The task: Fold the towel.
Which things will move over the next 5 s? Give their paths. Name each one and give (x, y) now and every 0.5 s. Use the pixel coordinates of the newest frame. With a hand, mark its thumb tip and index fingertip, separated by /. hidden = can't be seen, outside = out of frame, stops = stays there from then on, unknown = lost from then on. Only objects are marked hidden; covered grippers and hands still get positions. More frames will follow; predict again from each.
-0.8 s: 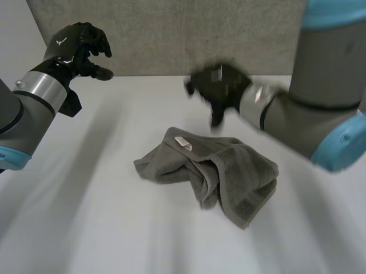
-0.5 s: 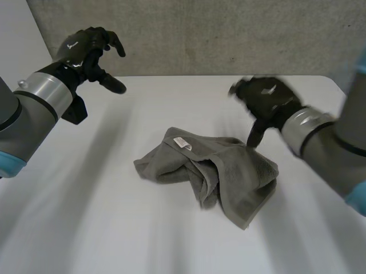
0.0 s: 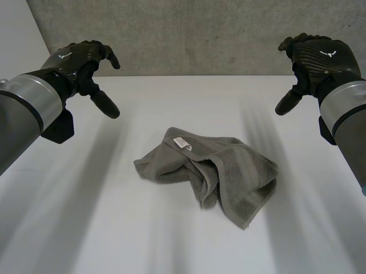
gray towel: (213, 168) (213, 168) (204, 143) (195, 118) (189, 120) (185, 140) (182, 160) (180, 168) stops
left black-gloved robot hand: (116, 115)/(118, 67) (116, 116)/(117, 68) (125, 104)/(127, 73) (134, 93)/(138, 78) (131, 111)/(137, 96) (121, 149)/(129, 124) (111, 187)/(121, 151) (105, 190)/(115, 154) (114, 178)/(123, 154) (126, 180)/(133, 164) (119, 178)/(125, 166)
right black-gloved robot hand: (278, 112)/(280, 49) (277, 112)/(277, 49) (257, 93)/(255, 51) (238, 73)/(233, 53) (242, 85)/(231, 67) (263, 118)/(242, 89) (284, 151)/(254, 110) (276, 195)/(248, 150) (265, 217)/(244, 175) (262, 218)/(245, 183) (256, 210)/(245, 189)

